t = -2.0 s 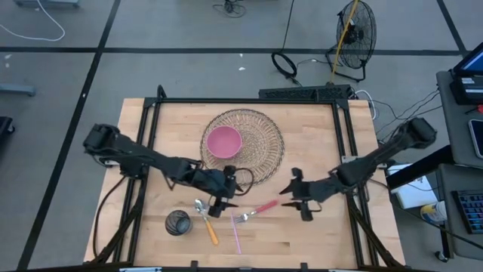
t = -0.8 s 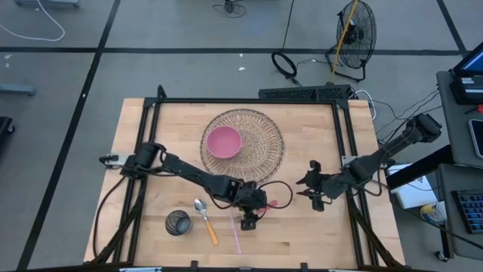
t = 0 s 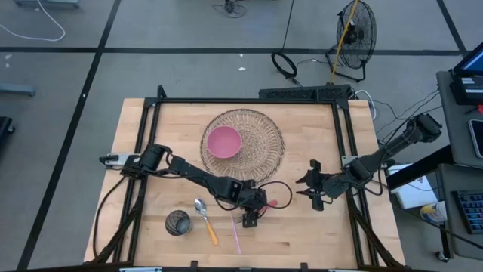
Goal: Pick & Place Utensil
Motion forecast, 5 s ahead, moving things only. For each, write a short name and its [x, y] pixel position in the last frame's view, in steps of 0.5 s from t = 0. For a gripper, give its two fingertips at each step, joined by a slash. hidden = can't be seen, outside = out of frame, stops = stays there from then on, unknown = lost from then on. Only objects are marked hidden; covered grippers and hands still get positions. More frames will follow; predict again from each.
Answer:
fork with pink handle: [256, 211] [256, 209] [254, 207] [253, 205] [256, 201] [260, 184] [257, 161] [251, 141] [233, 127] stops
robot's left gripper: [257, 200]/[257, 212] [253, 202]/[254, 206] [253, 202]/[253, 205] [254, 201]/[254, 204] [259, 200]/[259, 203] [265, 183]/[266, 186] [261, 157]/[262, 161] [252, 138]/[253, 141] [236, 122]/[238, 125] stops

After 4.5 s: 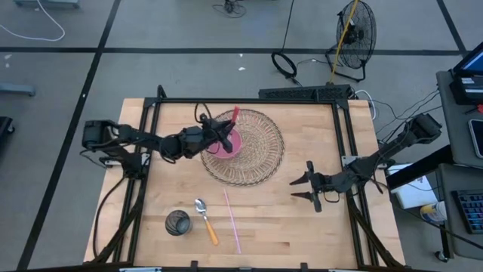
robot's left gripper: [233, 120]/[235, 122] [233, 121]/[235, 123] [232, 122]/[234, 124] [231, 123]/[233, 125] [231, 124]/[233, 125] [232, 130]/[233, 131] [233, 137]/[234, 139] [233, 143]/[234, 144] [235, 141]/[236, 142] [235, 148]/[236, 149] [234, 142]/[235, 143]

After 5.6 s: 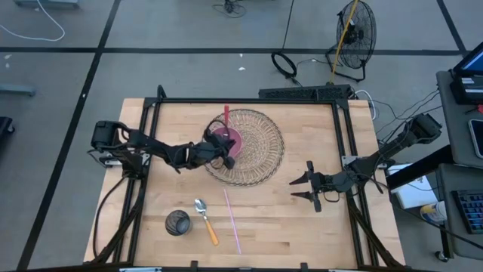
robot's left gripper: [235, 140]/[236, 142] [236, 139]/[237, 141] [229, 138]/[230, 140] [225, 143]/[226, 144] [221, 160]/[221, 162] [215, 180]/[214, 182] [213, 191]/[213, 193] [217, 204]/[217, 206] [218, 210]/[216, 214] [223, 209]/[219, 217] [224, 221]/[221, 227]
robot's right gripper: [291, 194]/[290, 185] [291, 194]/[290, 185] [291, 194]/[290, 185] [291, 194]/[290, 185] [290, 194]/[288, 186] [287, 191]/[286, 182] [286, 191]/[285, 182] [282, 193]/[281, 184] stops

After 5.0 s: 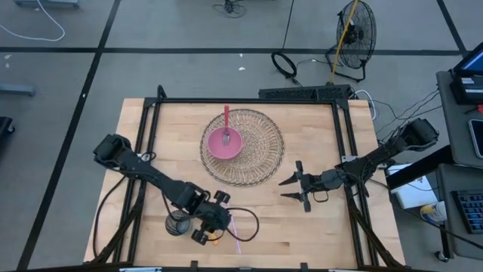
pink straw: [232, 221] [232, 221] [232, 221] [232, 221] [232, 221] [232, 221] [232, 221] [233, 221] [235, 221] [242, 214] [246, 210]
robot's left gripper: [224, 221]/[221, 227] [221, 225]/[217, 232] [217, 226]/[213, 232] [215, 224]/[211, 231] [211, 224]/[208, 230] [210, 218]/[207, 224] [211, 216]/[208, 221] [216, 212]/[215, 215] [216, 211]/[216, 213] [216, 206]/[215, 208] [215, 204]/[215, 204]

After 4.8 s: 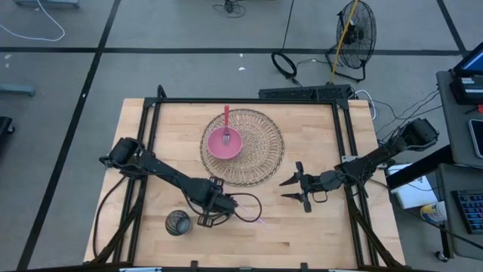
robot's left gripper: [215, 203]/[215, 204] [217, 205]/[217, 206] [218, 208]/[217, 211] [220, 204]/[218, 212] [218, 207]/[217, 208] [217, 206]/[216, 208] [216, 205]/[215, 207] [216, 204]/[216, 205] [217, 207]/[215, 214] stops

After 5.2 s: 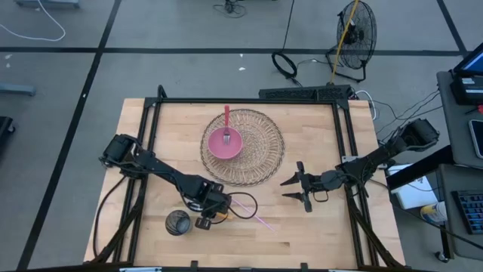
spoon with orange handle: [211, 212] [213, 209] hidden hidden [214, 199] [214, 198] [217, 197] [221, 193] [232, 181] [232, 159] [233, 142]
pink straw: [249, 212] [251, 213] [253, 200] stops
robot's left gripper: [212, 212]/[211, 216] [218, 204]/[217, 206] [221, 196]/[220, 199] [220, 200]/[218, 205] [221, 198]/[220, 200] [220, 199]/[219, 201] [224, 196]/[223, 198] [231, 190]/[230, 193] [239, 180]/[238, 183] [240, 157]/[240, 160] [242, 139]/[242, 142]

